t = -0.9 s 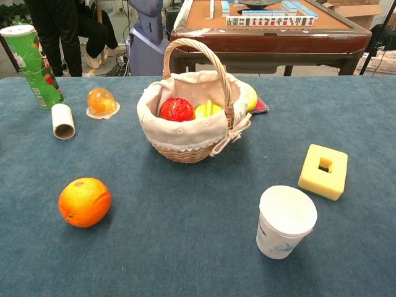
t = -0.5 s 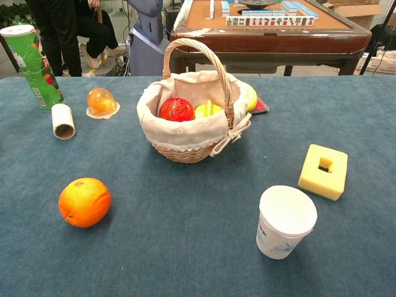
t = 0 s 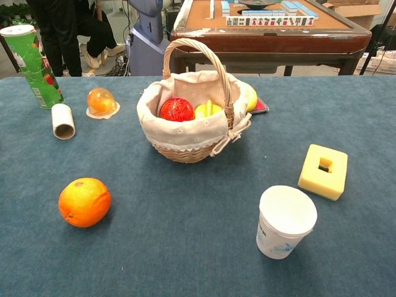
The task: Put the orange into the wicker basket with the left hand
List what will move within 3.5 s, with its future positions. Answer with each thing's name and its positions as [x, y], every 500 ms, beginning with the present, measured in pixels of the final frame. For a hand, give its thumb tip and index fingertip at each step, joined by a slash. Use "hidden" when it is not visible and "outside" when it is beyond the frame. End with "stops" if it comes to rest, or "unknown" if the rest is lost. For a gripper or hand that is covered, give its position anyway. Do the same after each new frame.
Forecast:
orange: [85, 202] [85, 202] [85, 199] [85, 167] [93, 85] [131, 76] [161, 90] [185, 100]
left robot hand: outside outside [55, 212]/[105, 167] [67, 181]/[97, 148] [80, 102]/[99, 65] [118, 90]/[133, 53] [129, 89]/[143, 43] [89, 87]/[100, 31]

